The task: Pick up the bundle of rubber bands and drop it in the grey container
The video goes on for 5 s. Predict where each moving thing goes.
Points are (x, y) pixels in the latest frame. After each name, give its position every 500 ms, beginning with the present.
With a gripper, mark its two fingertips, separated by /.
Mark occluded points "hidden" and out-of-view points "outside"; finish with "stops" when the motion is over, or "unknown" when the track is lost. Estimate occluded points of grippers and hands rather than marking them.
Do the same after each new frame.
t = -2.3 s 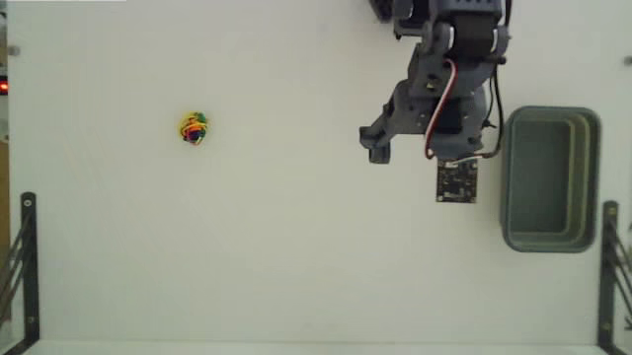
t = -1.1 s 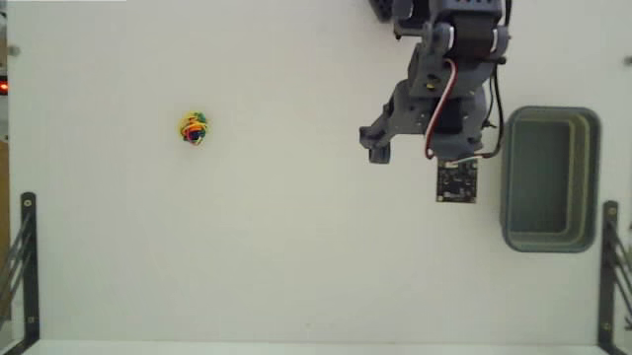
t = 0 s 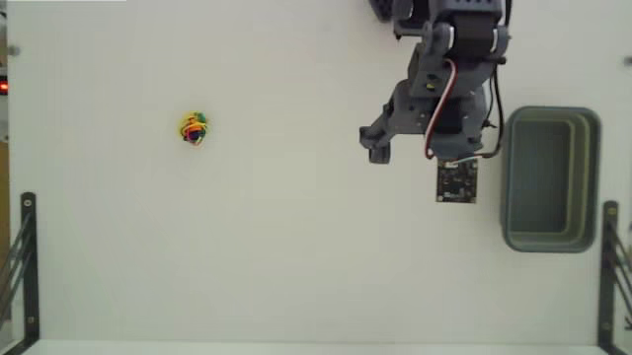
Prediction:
gripper: (428, 153)/(425, 71) (428, 153)/(425, 71) (428, 153)/(425, 71) (428, 153)/(425, 71) (428, 153)/(425, 71) (428, 153)/(425, 71) (428, 153)/(425, 71) (428, 153)/(425, 71) (428, 153)/(425, 71) (414, 152)/(418, 71) (382, 146)/(402, 69)

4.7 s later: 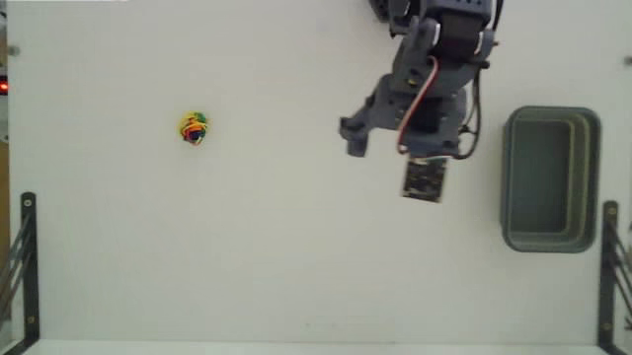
gripper: (402, 151)/(412, 70) (370, 142)/(396, 67) (340, 128)/(382, 61) (314, 110)/(369, 53) (292, 89)/(358, 43) (286, 81)/(355, 39) (280, 73)/(352, 36) (275, 65)/(349, 32) stops

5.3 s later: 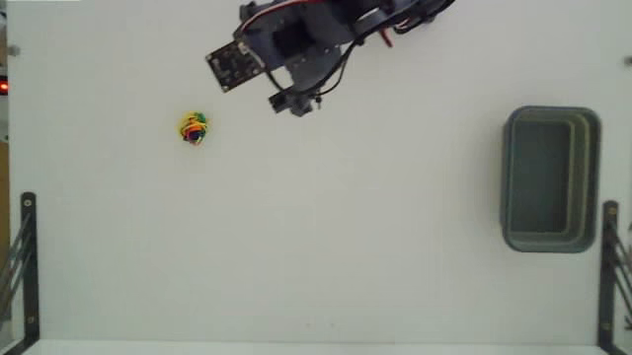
gripper: (263, 68)/(338, 36) (246, 80)/(323, 47) (228, 92)/(305, 58) (212, 103)/(289, 68) (196, 112)/(274, 78) (184, 120)/(262, 85) (174, 127)/(252, 92) (170, 129)/(249, 93) stops

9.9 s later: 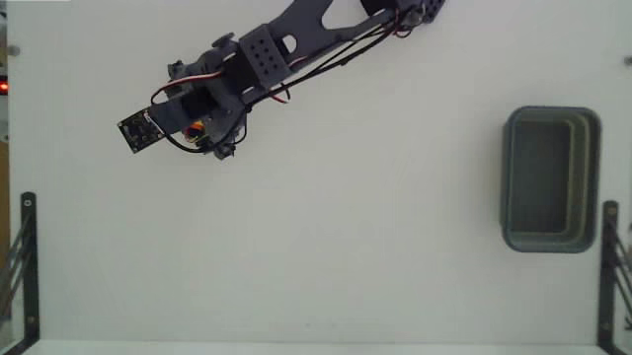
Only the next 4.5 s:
gripper: (176, 130)/(243, 100) (176, 130)/(239, 101) (175, 130)/(236, 103) (175, 131)/(232, 105) (175, 131)/(229, 107) (175, 131)/(225, 108) (175, 132)/(221, 110) (174, 132)/(218, 112) (174, 132)/(214, 114) (174, 132)/(210, 116)

